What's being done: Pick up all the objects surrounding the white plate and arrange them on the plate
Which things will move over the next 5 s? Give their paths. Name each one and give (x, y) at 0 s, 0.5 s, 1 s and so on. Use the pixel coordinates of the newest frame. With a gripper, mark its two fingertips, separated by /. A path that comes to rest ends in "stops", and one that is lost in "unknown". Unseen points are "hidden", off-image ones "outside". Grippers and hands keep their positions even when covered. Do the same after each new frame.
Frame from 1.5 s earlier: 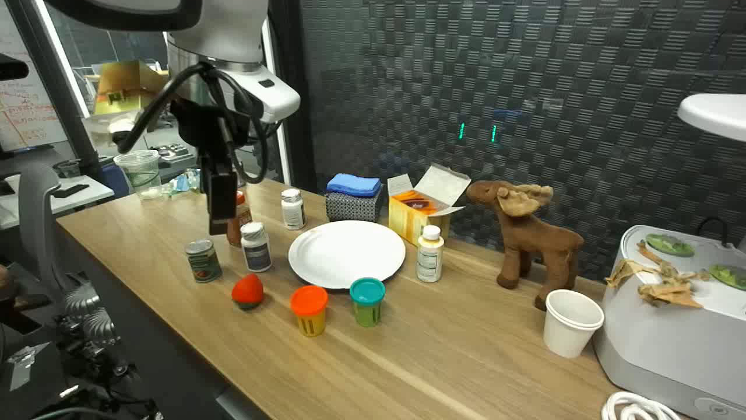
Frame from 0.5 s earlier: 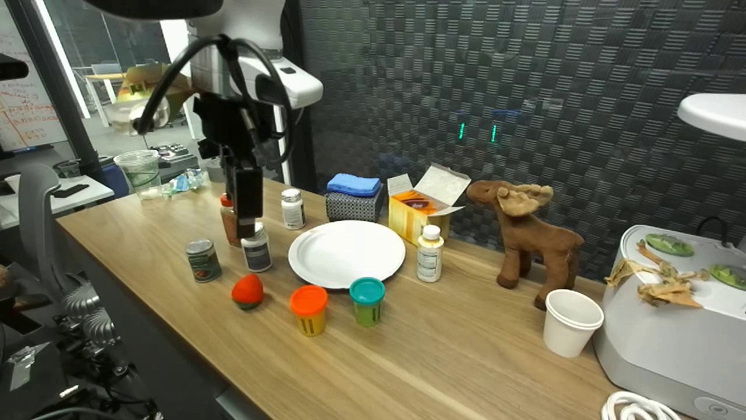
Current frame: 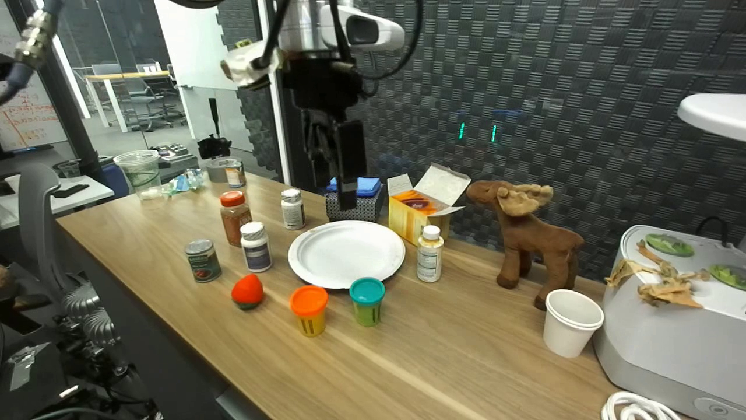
cream pill bottle: (429, 254) (429, 254) (429, 254) (429, 254) (432, 251) (421, 232) (374, 221) (365, 231) (368, 228) (371, 225) (372, 223)
gripper: (349, 208)/(325, 188) (421, 215)/(390, 192) (448, 240)/(416, 210) (444, 252)/(415, 225) (447, 245)/(434, 236) (433, 219)/(422, 213) (380, 205)/(370, 202) (376, 216)/(366, 213) (385, 211)/(375, 207) stops

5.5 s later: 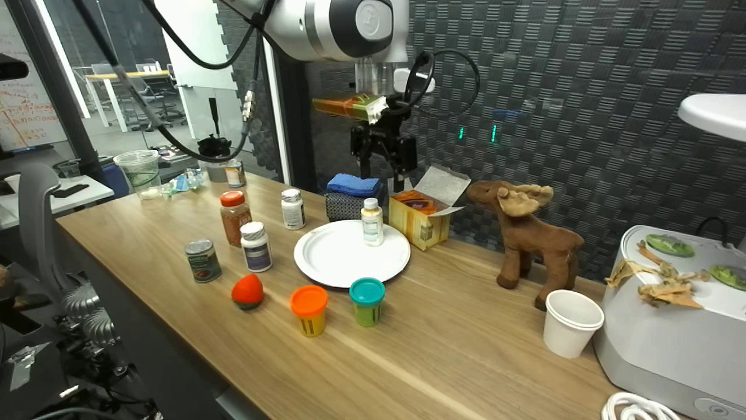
green tub with teal lid: (367, 301) (367, 301) (367, 301) (367, 301) (367, 301) (367, 301) (365, 292) (363, 271) (360, 250) (367, 244) (377, 244)
gripper: (399, 192)/(367, 180) (397, 200)/(371, 184) (402, 258)/(379, 228) (389, 292)/(371, 255) (388, 305)/(371, 264) (389, 317)/(371, 276) (378, 303)/(369, 282) (373, 266)/(364, 248) (370, 242)/(357, 228) (386, 255)/(370, 242) (392, 239)/(374, 227)

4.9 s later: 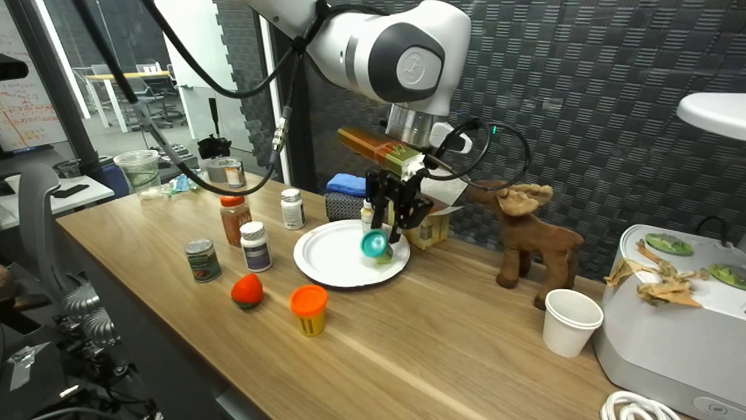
gripper: (394, 244)/(377, 231) (383, 242)/(366, 229) (393, 238)/(375, 225) (409, 225)/(391, 213) (397, 207)/(380, 195) (361, 209)/(341, 190) (367, 221)/(343, 197) (392, 230)/(373, 202) (365, 275)/(358, 238) (330, 294)/(330, 256) (332, 314)/(332, 272)

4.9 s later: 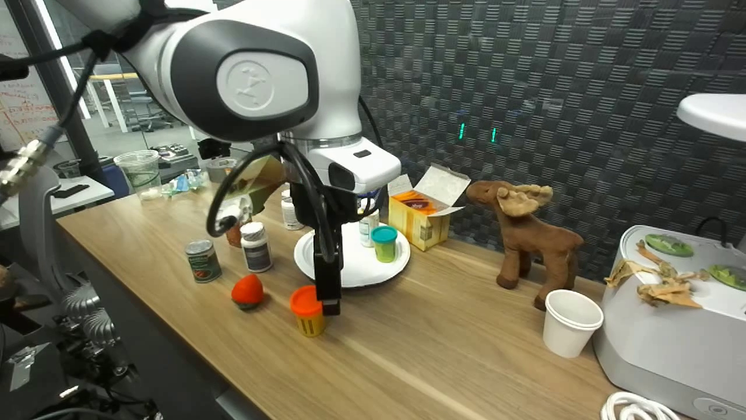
yellow tub with orange lid: (310, 310) (310, 310) (310, 310) (311, 309) (316, 300) (331, 272) (351, 238) (361, 251) (367, 257) (374, 256) (381, 254)
gripper: (333, 311)/(332, 270) (327, 323)/(327, 280) (314, 321)/(315, 279) (302, 324)/(304, 289) (304, 322)/(306, 298) (325, 284)/(323, 266) (353, 244)/(343, 230) (367, 266)/(352, 249) (366, 270)/(351, 253) (378, 269)/(362, 254) (387, 265)/(371, 251)

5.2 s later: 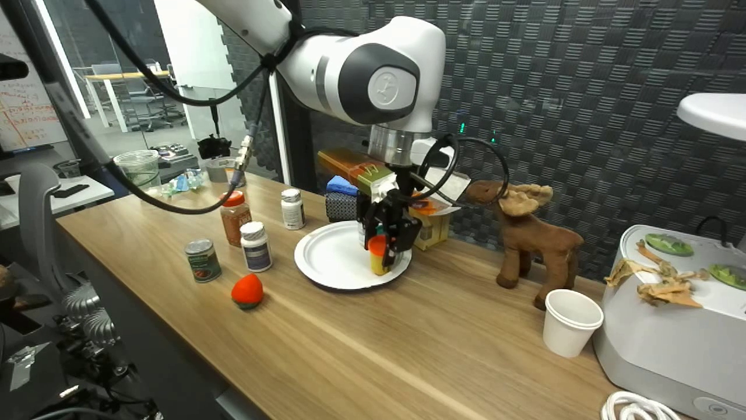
white bottle with purple label: (255, 247) (255, 247) (255, 247) (255, 247) (255, 247) (255, 247) (255, 247) (255, 247) (261, 241) (283, 217) (317, 210)
gripper: (387, 266)/(370, 252) (391, 253)/(360, 231) (367, 242)/(342, 222) (347, 220)/(327, 204) (315, 210)/(299, 192) (291, 231)/(279, 211) (268, 239)/(261, 216) (263, 244)/(258, 226) (263, 241)/(260, 229) (279, 216)/(276, 206) (326, 202)/(322, 193)

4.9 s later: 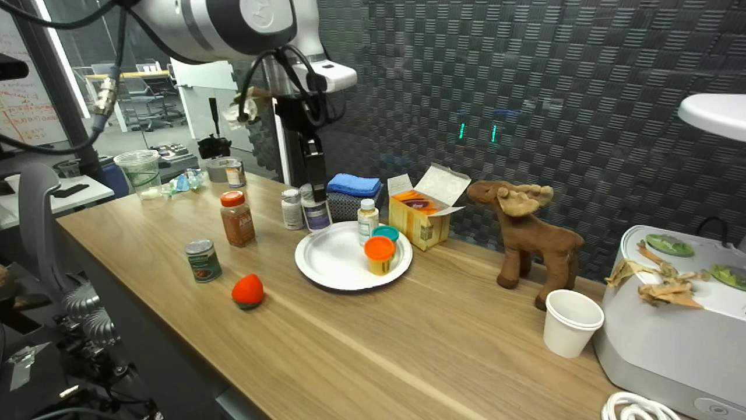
white bottle with purple label: (315, 208) (330, 223) (338, 229) (343, 226) stops
gripper: (320, 200)/(317, 190) (341, 218)/(338, 208) (346, 222)/(341, 212) (351, 219)/(345, 210) (354, 218)/(346, 207) (346, 204)/(331, 188) (318, 190)/(301, 178) (313, 196)/(296, 184) (304, 202)/(287, 190) (295, 202)/(286, 195) (302, 197)/(295, 192)

